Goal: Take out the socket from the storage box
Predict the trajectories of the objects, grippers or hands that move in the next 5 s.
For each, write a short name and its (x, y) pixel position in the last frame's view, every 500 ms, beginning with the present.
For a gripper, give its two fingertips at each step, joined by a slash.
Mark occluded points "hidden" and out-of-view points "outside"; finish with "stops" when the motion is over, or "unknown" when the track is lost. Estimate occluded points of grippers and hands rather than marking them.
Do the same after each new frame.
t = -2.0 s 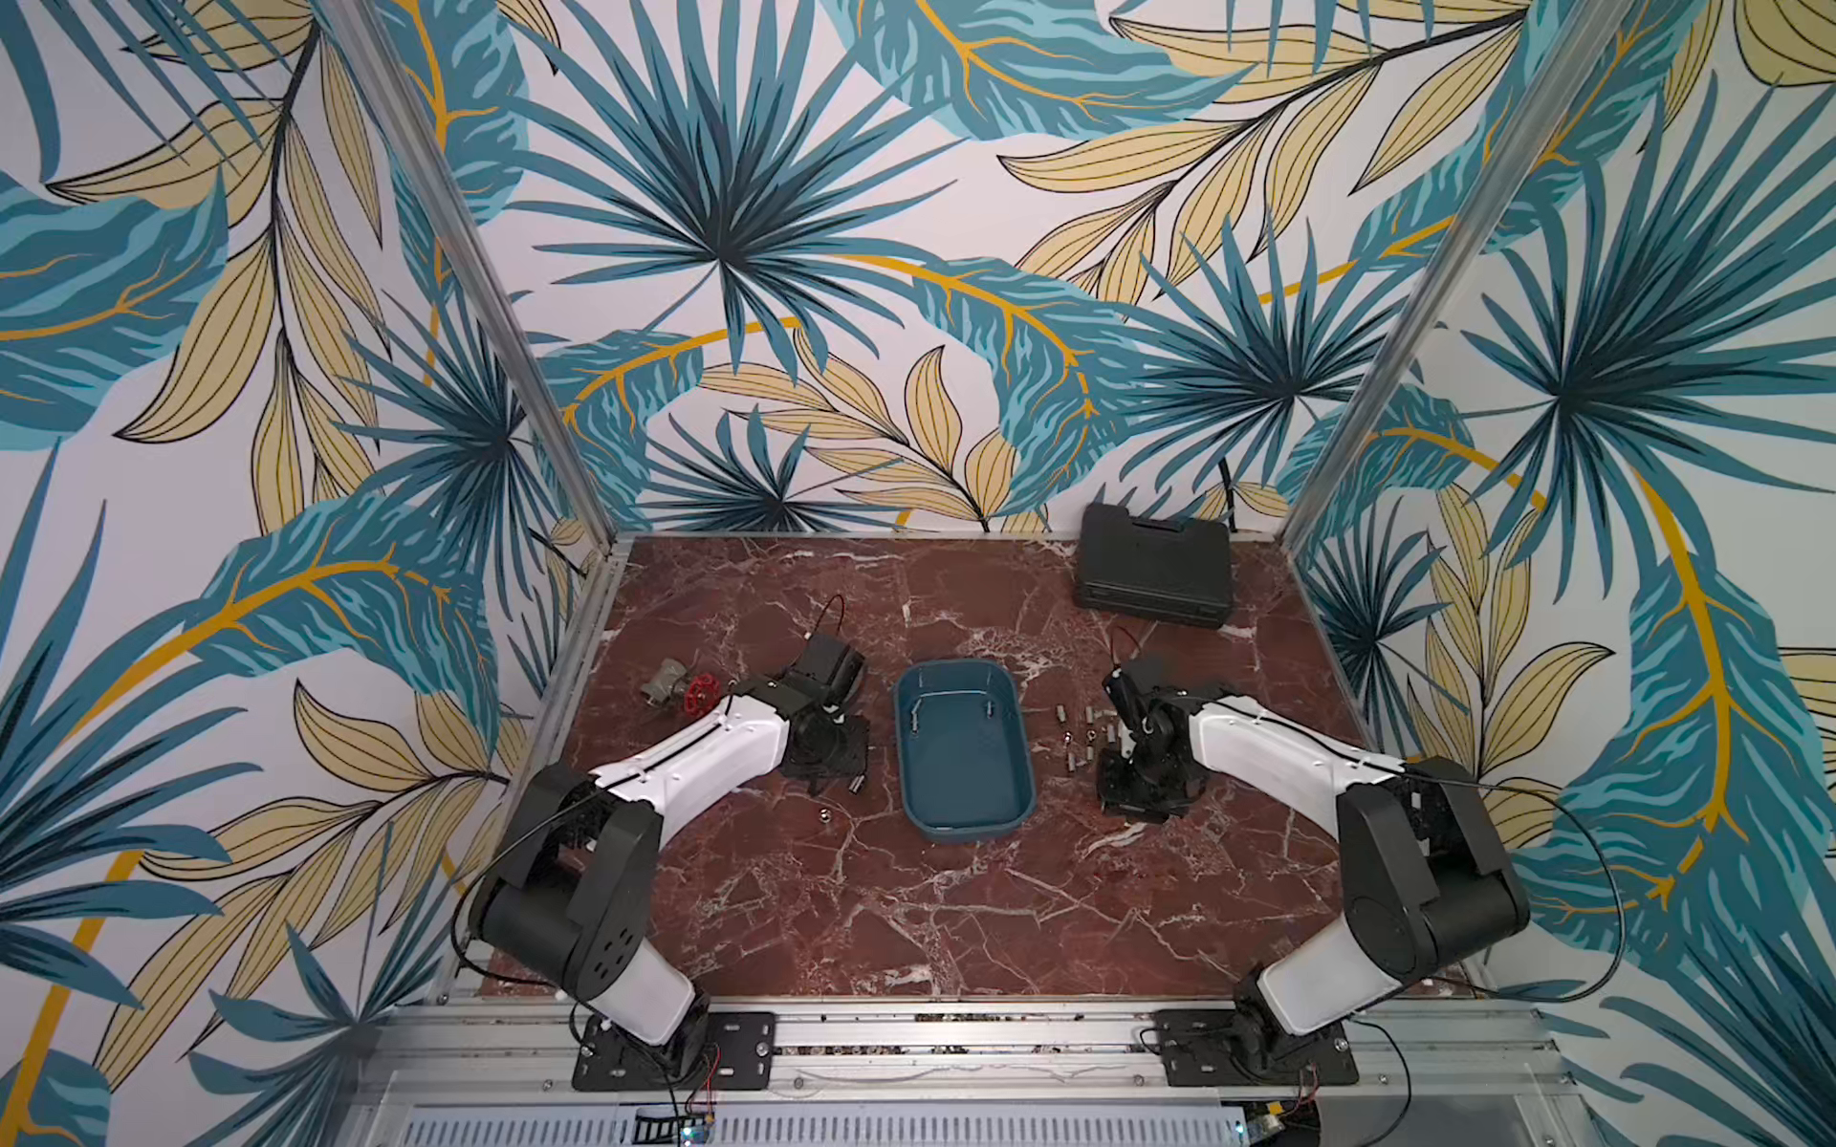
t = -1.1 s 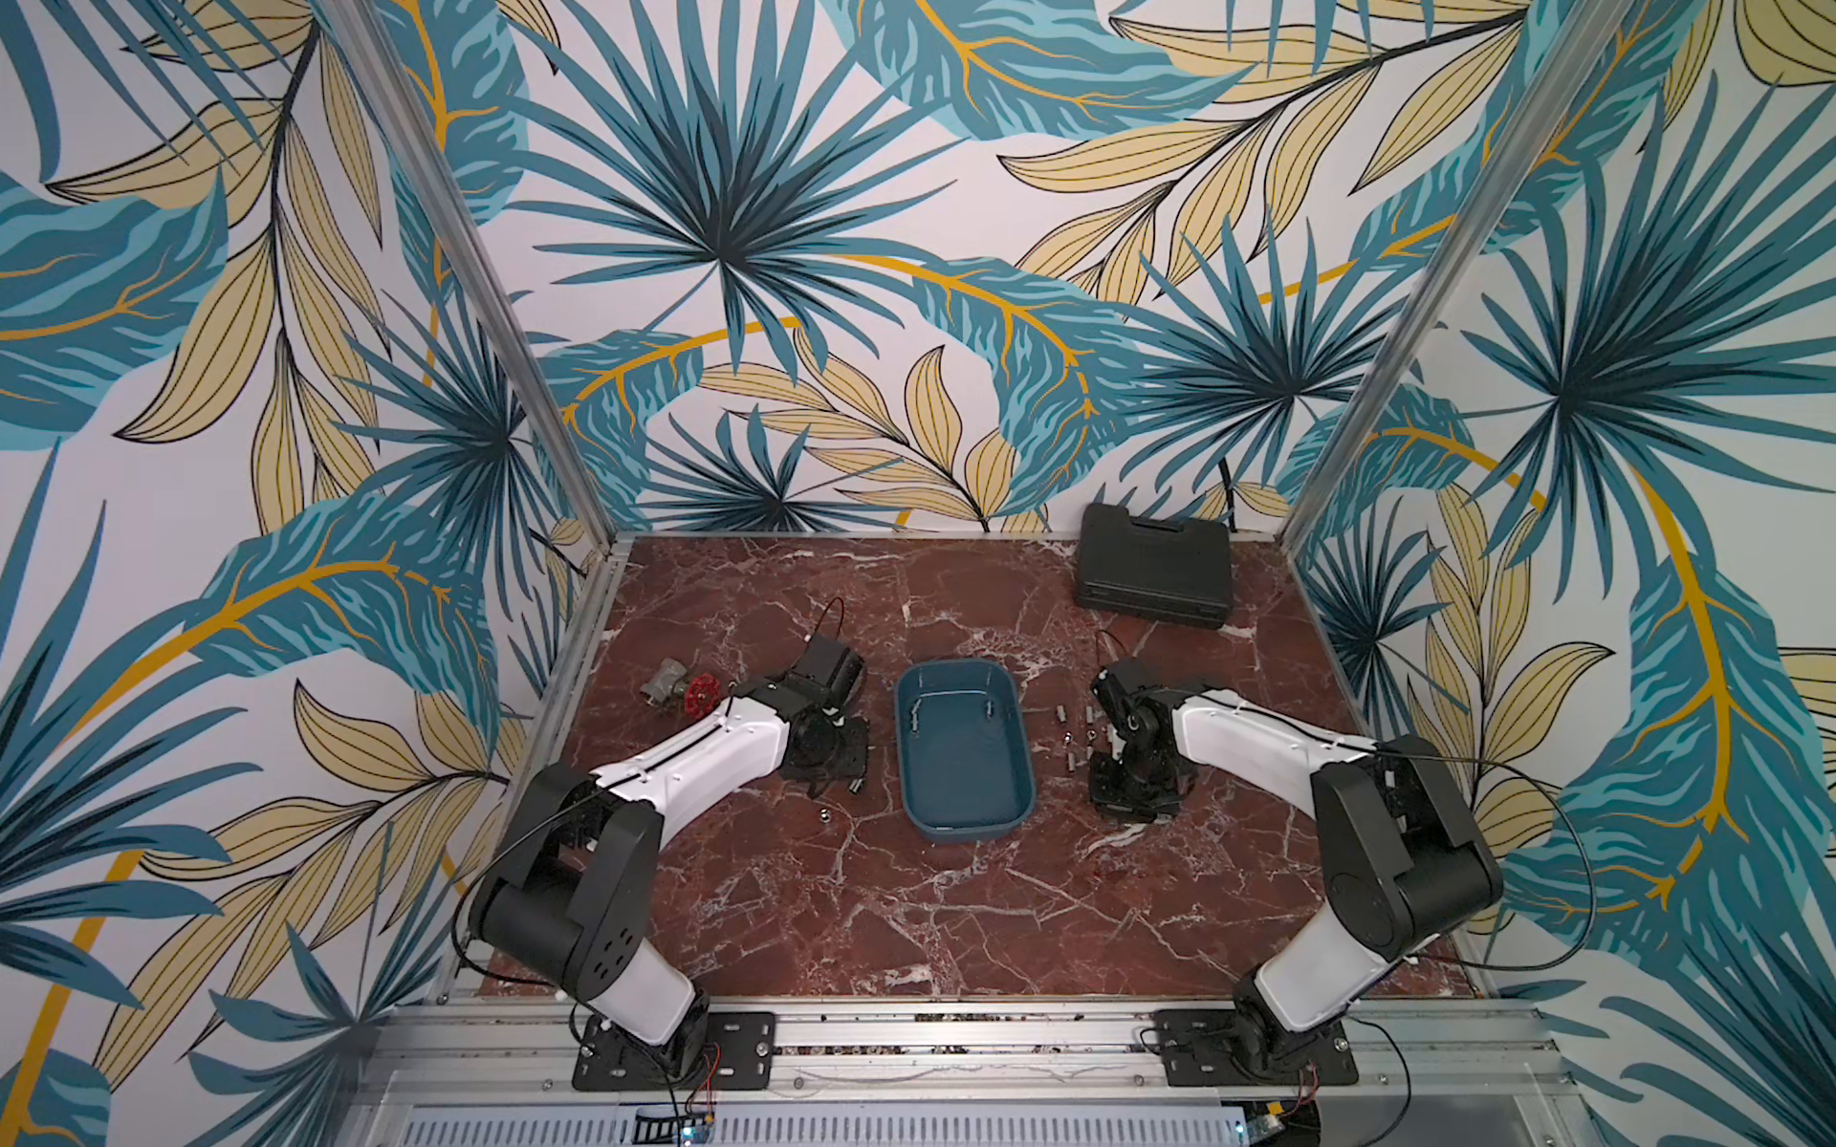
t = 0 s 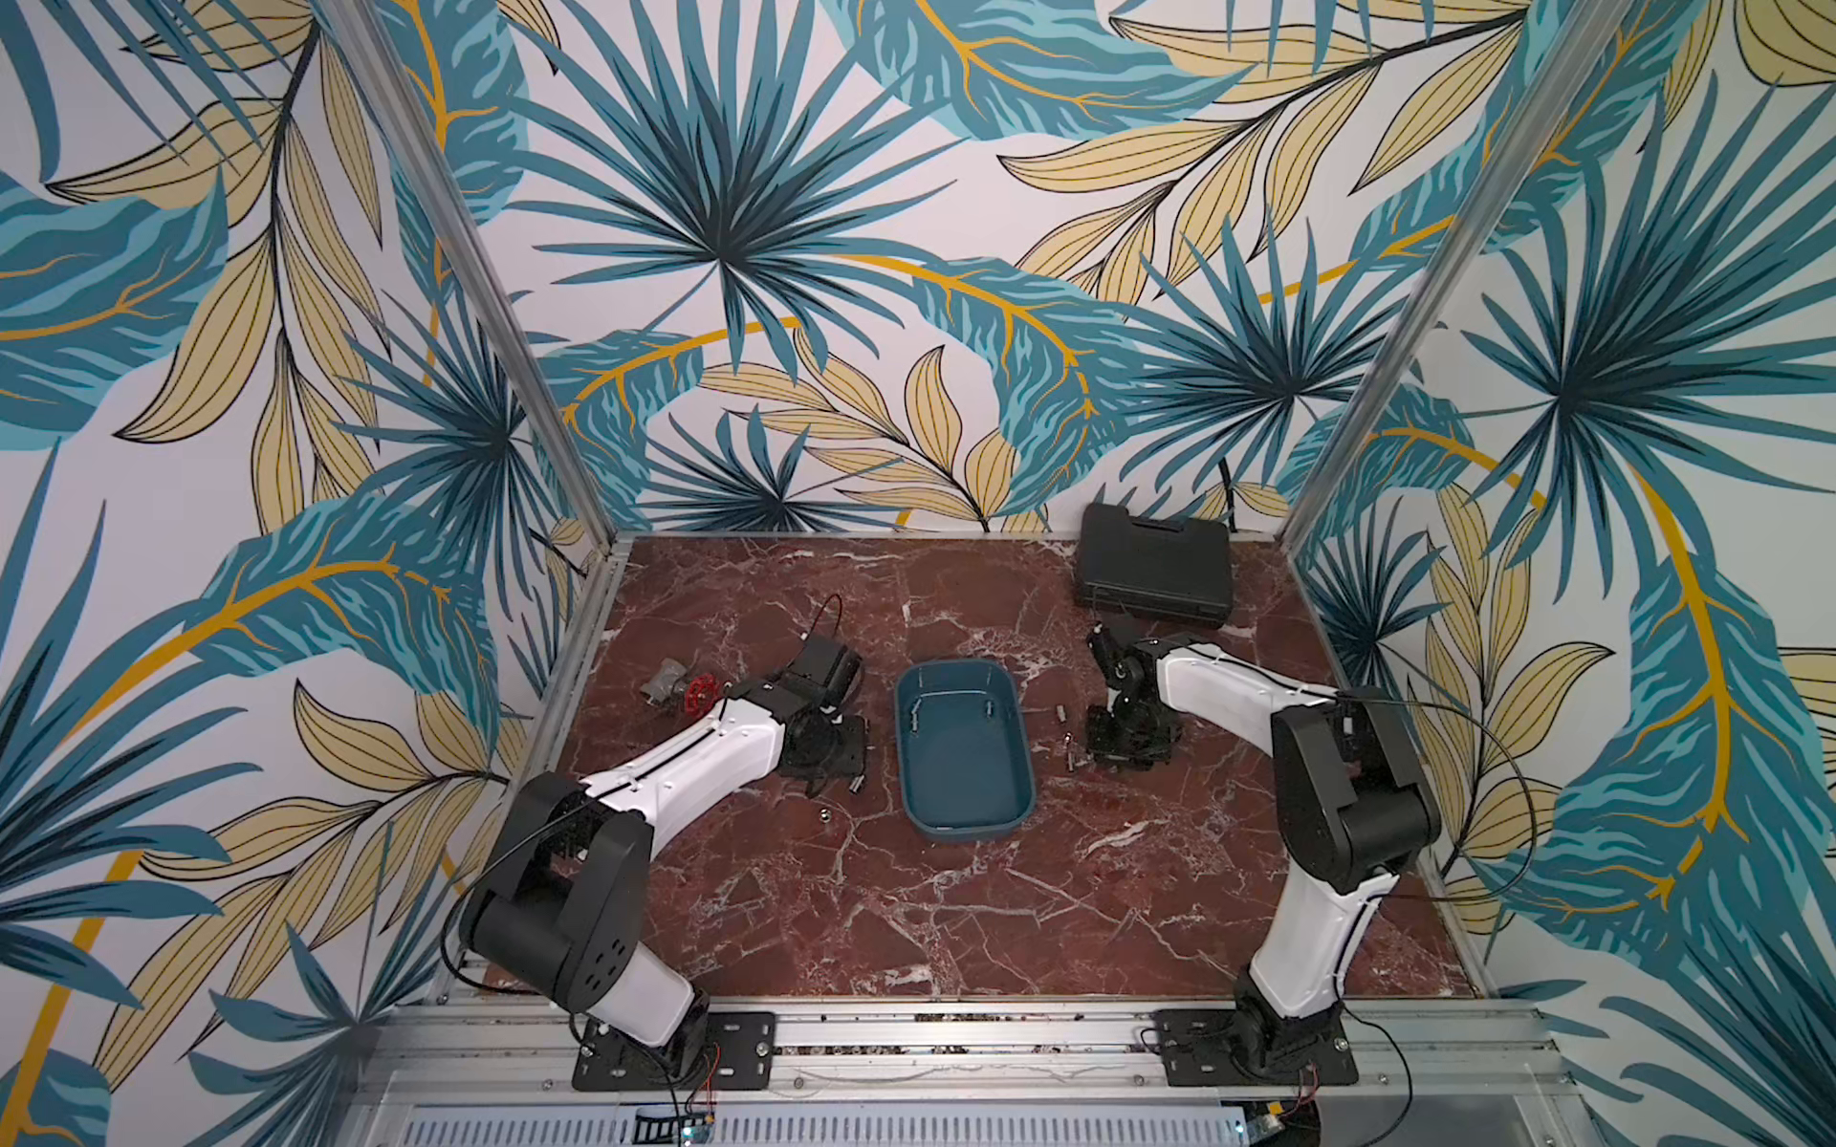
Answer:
left gripper: (812, 780)/(843, 780) (835, 748)/(863, 751) (912, 723)/(941, 728) (945, 717)/(971, 725) (970, 713)/(992, 721) (967, 709)/(978, 715) (906, 732)/(917, 736) (819, 787)/(831, 787) (822, 790)/(838, 791) (818, 785)/(838, 786) (809, 776)/(833, 779)
right gripper: (1107, 760)/(1133, 760) (1119, 728)/(1145, 731) (1125, 720)/(1150, 723) (1125, 725)/(1150, 728) (1125, 728)/(1150, 731) (1125, 728)/(1150, 731) (1120, 729)/(1146, 732) (1110, 731)/(1136, 734) (1108, 730)/(1134, 732) (1095, 723)/(1121, 724) (1063, 708)/(1089, 707)

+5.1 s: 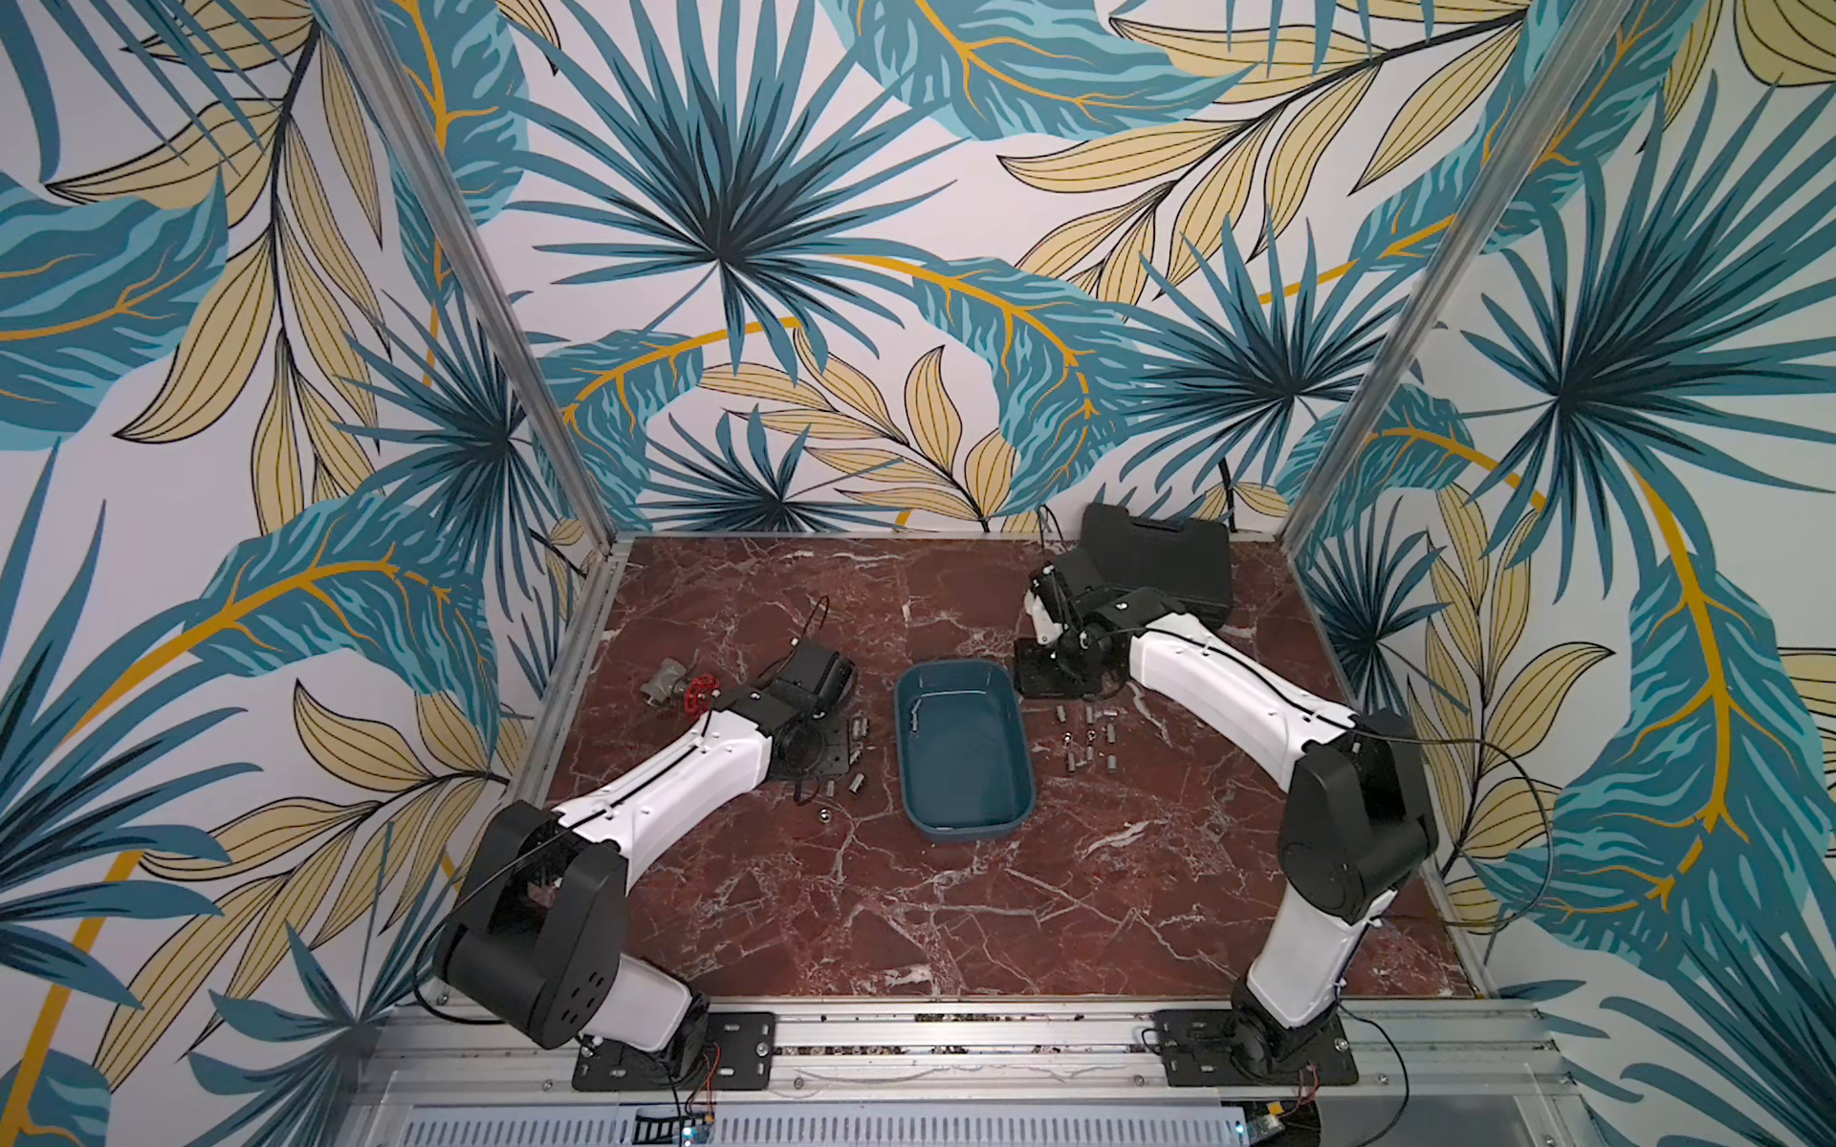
small metal socket: (915, 723) (915, 723) (915, 723) hidden hidden hidden hidden hidden hidden hidden (1113, 783)
left gripper: (803, 771)/(829, 774) (798, 766)/(824, 769) (795, 764)/(821, 767) (795, 766)/(821, 769) (795, 768)/(821, 771) (800, 765)/(826, 766) (803, 763)/(829, 763) (803, 763)/(829, 763) (803, 763)/(829, 763) (818, 753)/(843, 754) (881, 713)/(905, 719)
right gripper: (1041, 700)/(1067, 697) (973, 710)/(997, 706) (930, 719)/(951, 713) (923, 724)/(941, 718) (942, 716)/(955, 711) (1065, 724)/(1077, 723) (1116, 768)/(1127, 768) (1115, 784)/(1126, 784) (1112, 785)/(1126, 785) (1113, 778)/(1136, 778) (1125, 757)/(1147, 757)

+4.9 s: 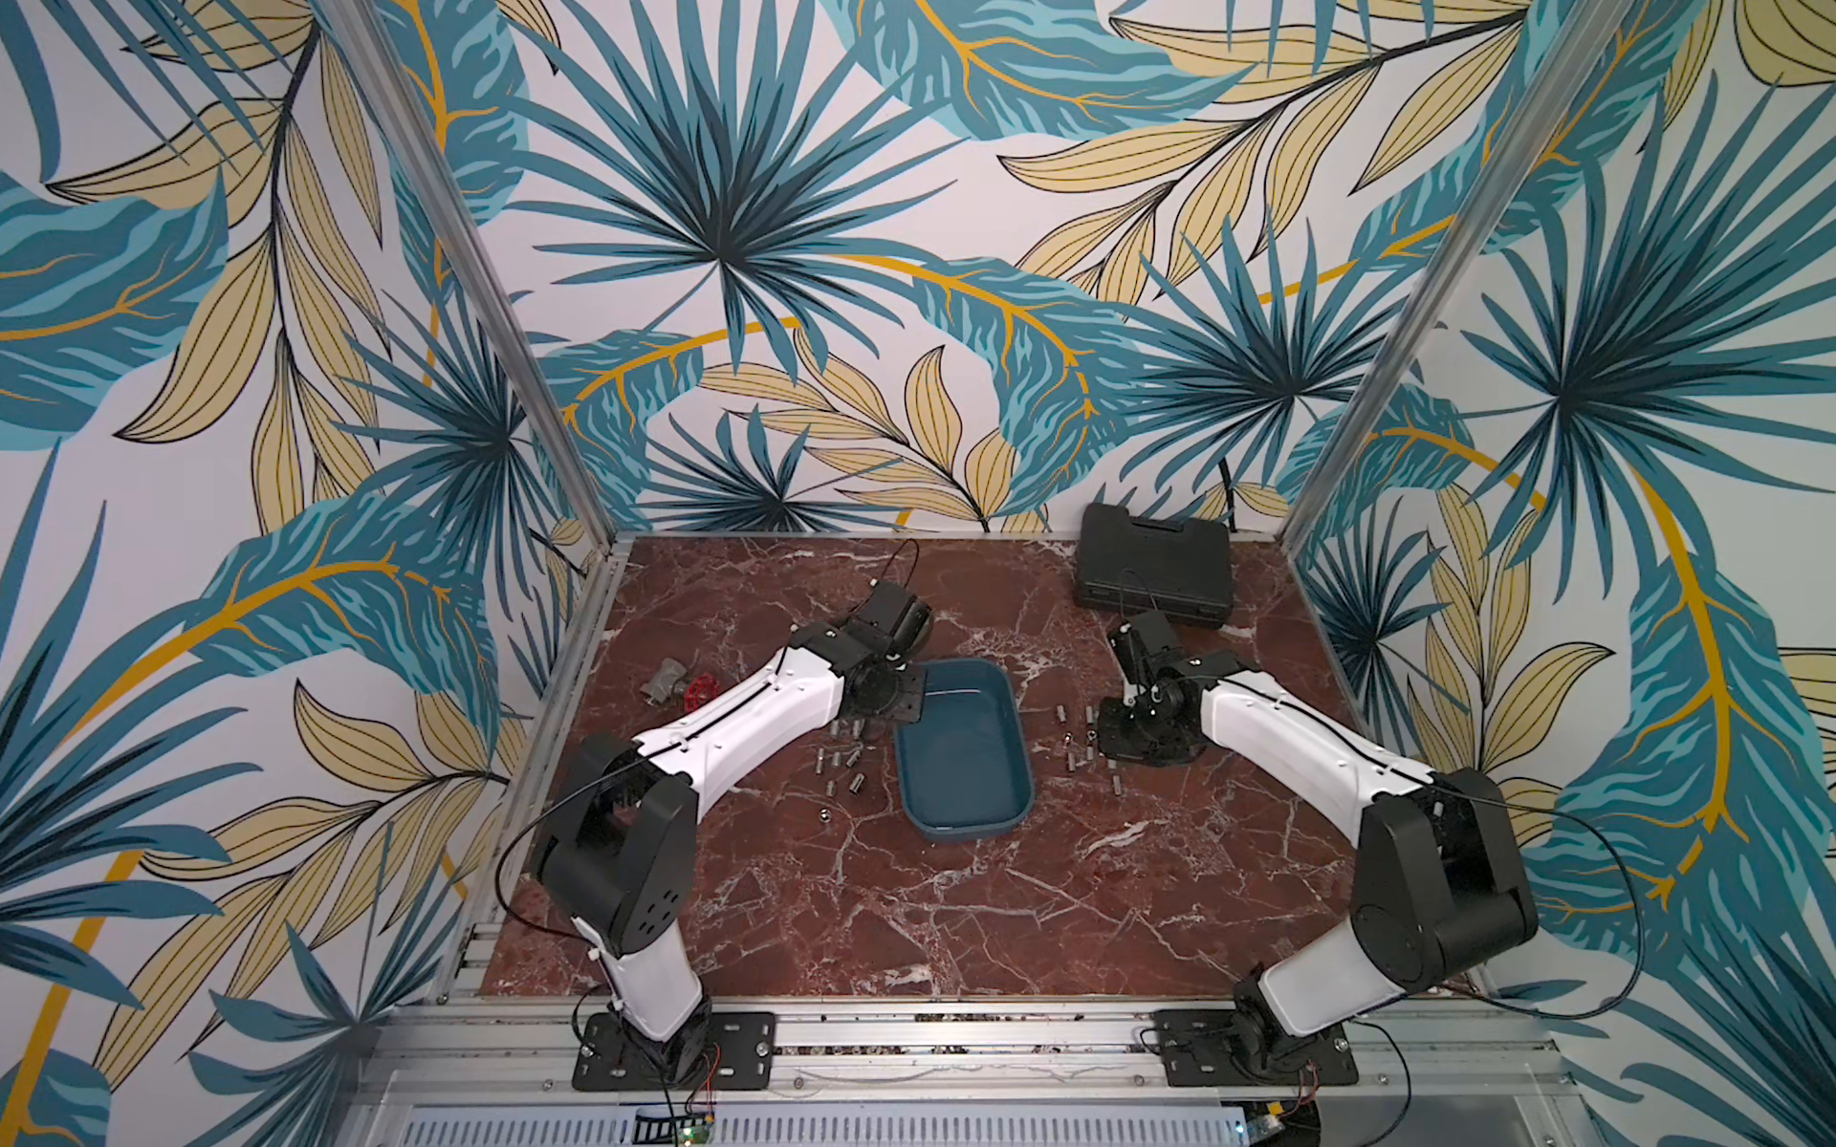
left gripper: (875, 714)/(901, 720) (907, 710)/(924, 715) (911, 684)/(923, 687) (870, 710)/(882, 712) (840, 782)/(851, 782) (845, 791)/(856, 791) stops

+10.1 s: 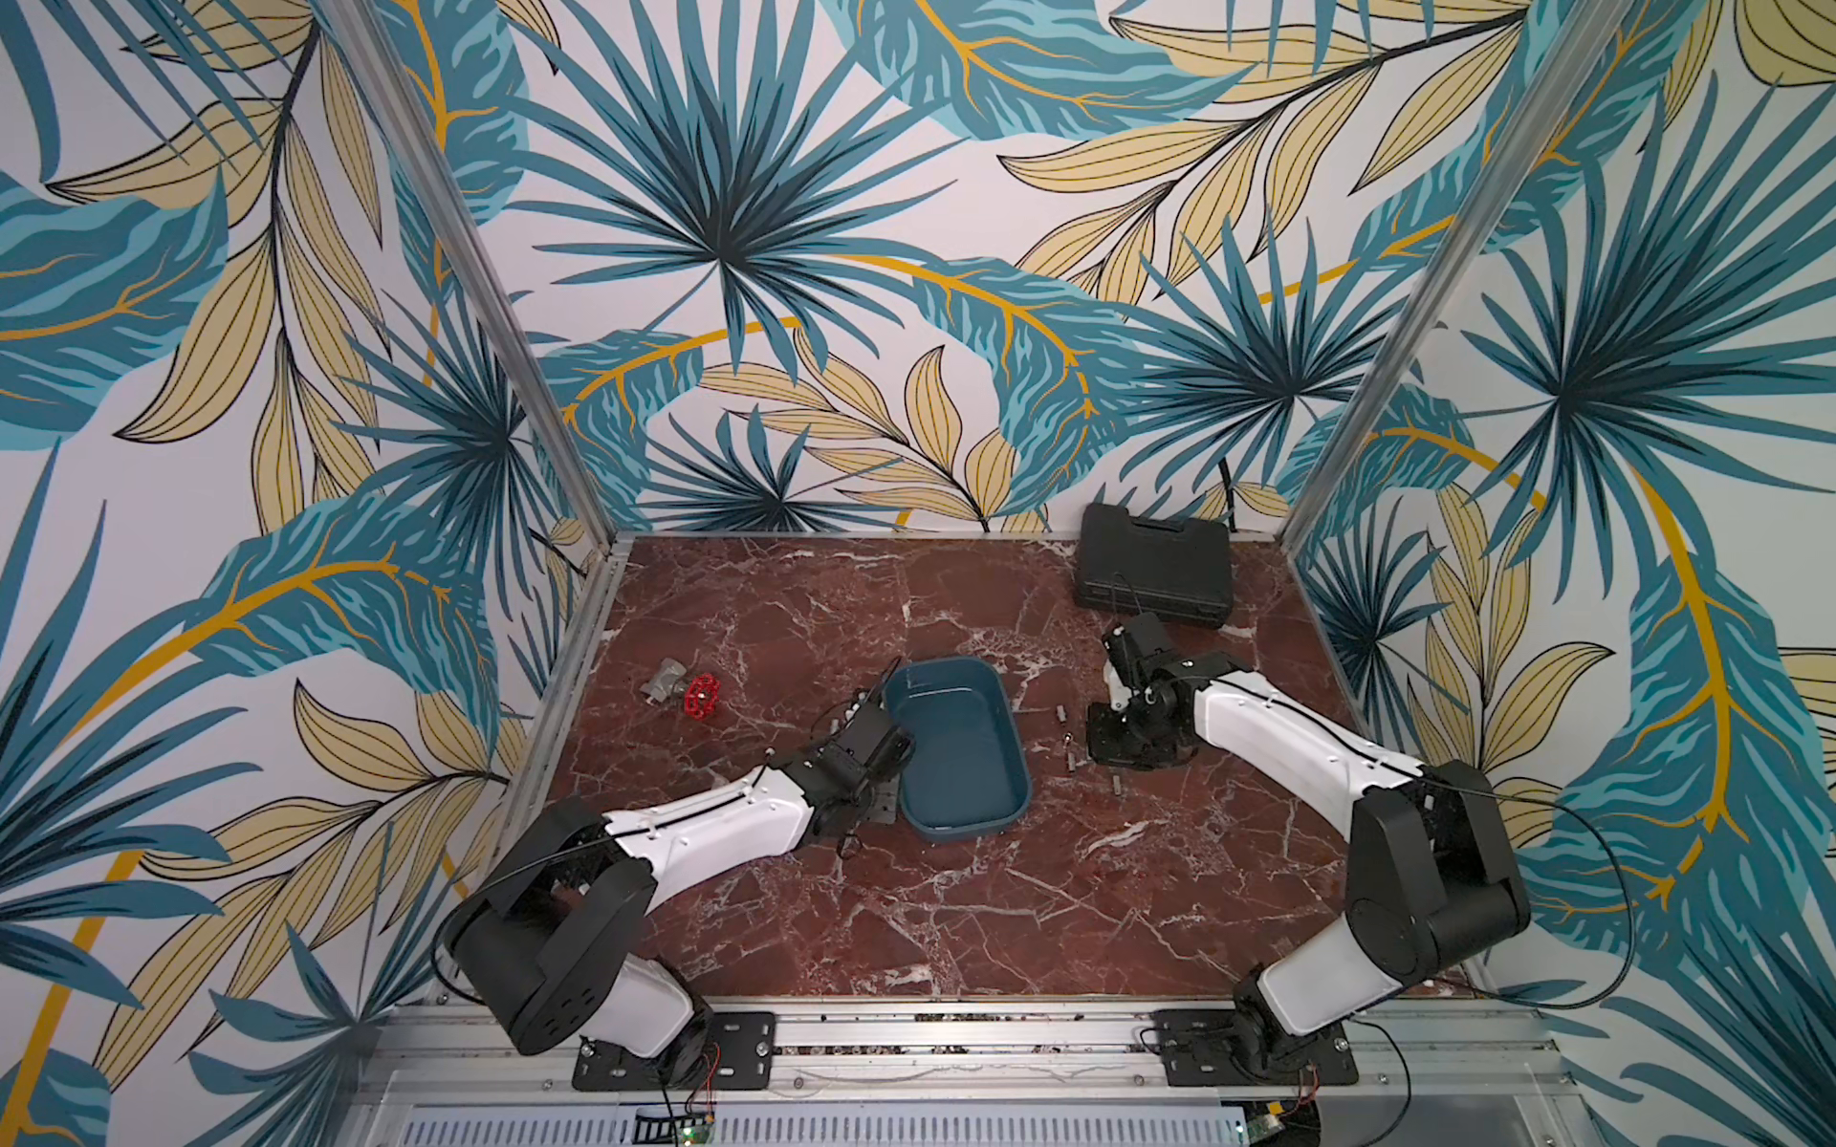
teal storage box: (955, 746) (955, 746) (959, 748) (976, 765) (988, 783) (978, 767) stops
small metal socket: hidden hidden hidden (959, 805) (949, 731) (950, 719) (950, 711) (938, 723) (930, 738) (927, 752) hidden
left gripper: (863, 800)/(886, 806) (832, 757)/(858, 763) stops
right gripper: (1113, 760)/(1139, 760) (1047, 740)/(1076, 737) (1020, 746)/(1038, 743) (1039, 751)/(1051, 748) (1051, 762)/(1062, 759) (1037, 758)/(1052, 755) (1027, 734)/(1048, 731) (994, 717)/(1017, 713) (946, 740)/(968, 732) (932, 752)/(955, 744) (927, 757)/(950, 748)

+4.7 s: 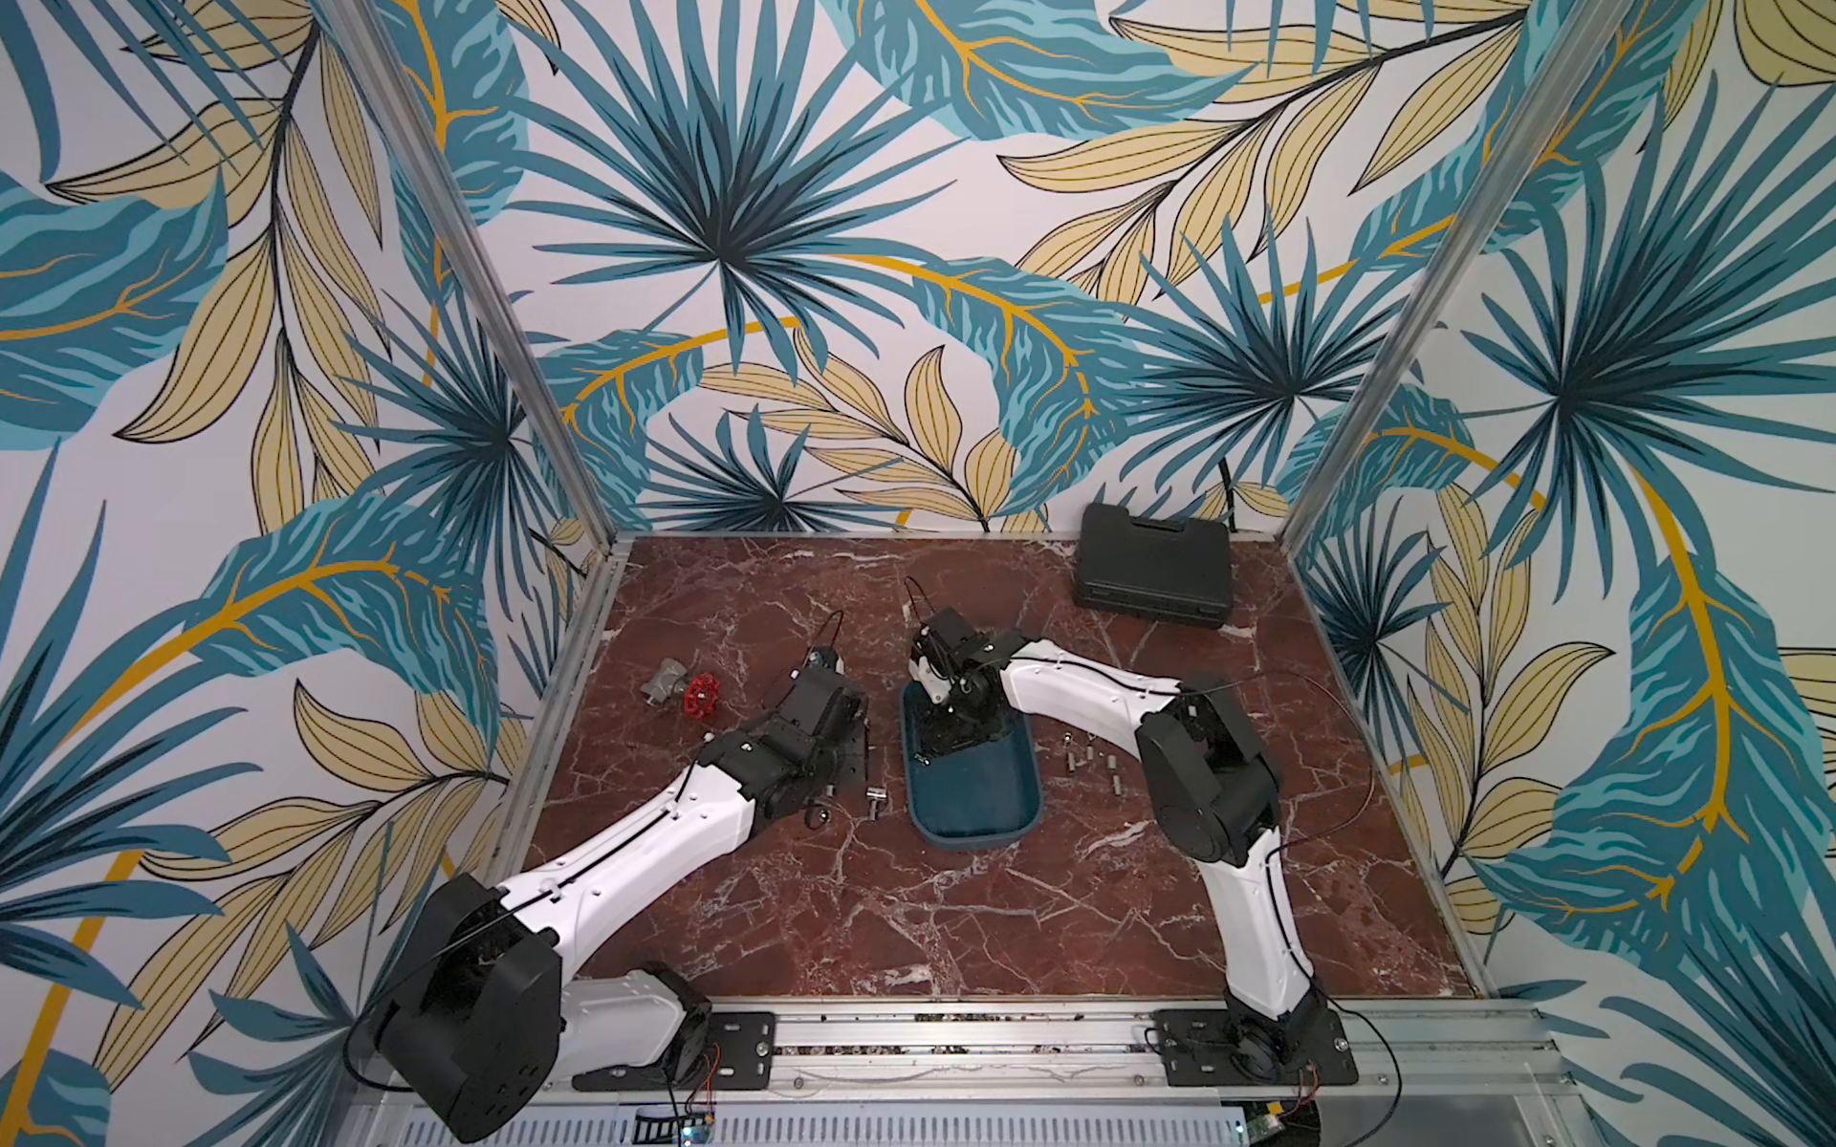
small metal socket: (927, 757) hidden hidden hidden hidden hidden hidden hidden hidden (1090, 783) (1090, 783)
left gripper: (821, 760)/(846, 766) (822, 760)/(848, 766) (823, 760)/(849, 766) (823, 760)/(849, 766) (823, 760)/(849, 766) (823, 760)/(849, 766) (821, 756)/(847, 762) (816, 751)/(842, 757) (803, 749)/(831, 755) (748, 716)/(776, 717) (700, 720)/(731, 720)
right gripper: (929, 757)/(953, 748) (926, 757)/(948, 748) (924, 758)/(942, 750) (931, 764)/(945, 757) (944, 769)/(955, 763) (972, 756)/(983, 750) (1034, 763)/(1045, 759) (1092, 786)/(1103, 786) (1085, 786)/(1103, 786) (1142, 721)/(1167, 721) (1193, 728)/(1221, 728)

